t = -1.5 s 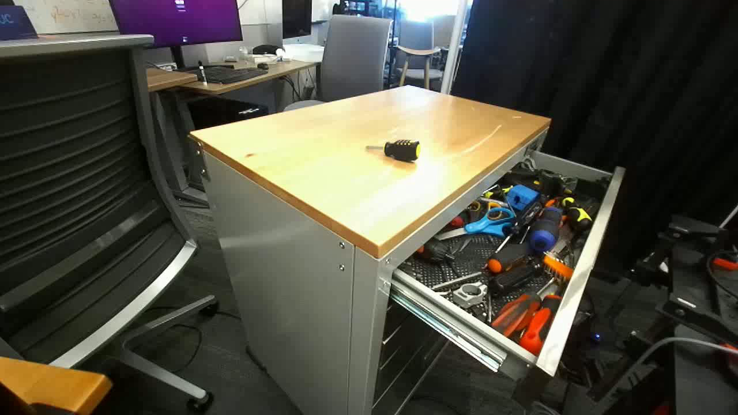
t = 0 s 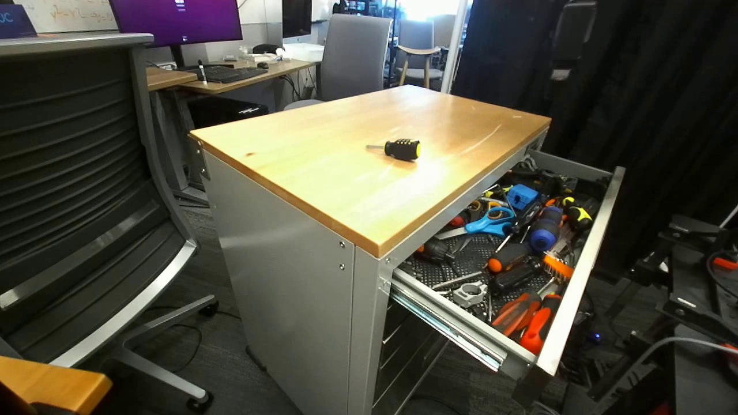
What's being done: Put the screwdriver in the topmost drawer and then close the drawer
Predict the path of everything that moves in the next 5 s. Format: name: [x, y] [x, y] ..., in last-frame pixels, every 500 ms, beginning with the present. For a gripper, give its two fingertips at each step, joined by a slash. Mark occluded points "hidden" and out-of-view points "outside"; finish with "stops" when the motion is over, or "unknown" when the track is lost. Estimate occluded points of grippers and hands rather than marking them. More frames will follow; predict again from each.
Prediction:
stubby black and yellow screwdriver: [398, 150] [398, 150] [398, 150] [403, 150] [426, 158] [466, 177] [505, 196] [516, 214] [496, 231] [485, 240] [485, 240]
gripper: [557, 83]/[554, 99] [448, 135]/[434, 152] [390, 149]/[375, 164] [386, 154]/[380, 159] [427, 154]/[421, 159] [480, 163]/[475, 170] [500, 185]/[497, 193] [500, 217]/[499, 227] [490, 197]/[489, 224] [562, 190]/[556, 223] [608, 201]/[592, 229]

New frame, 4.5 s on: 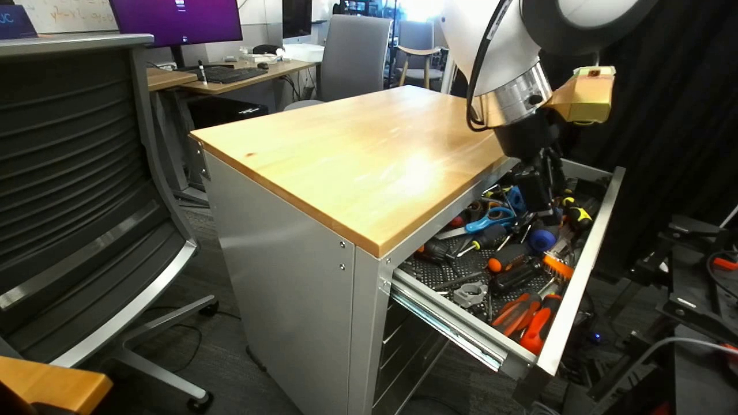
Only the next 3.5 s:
stubby black and yellow screwdriver: [485, 240] [485, 240] [485, 240] [484, 239] [468, 231] hidden hidden hidden
metal tool drawer: [511, 251] [511, 251] [511, 251] [509, 251] [489, 242] [450, 226] [421, 213] [414, 210]
gripper: [558, 190]/[553, 223] [605, 200]/[589, 227] [649, 224]/[635, 244] [630, 237]/[628, 241] [600, 229]/[600, 229] [544, 215]/[544, 215] [502, 205]/[502, 205] [494, 203]/[493, 203]

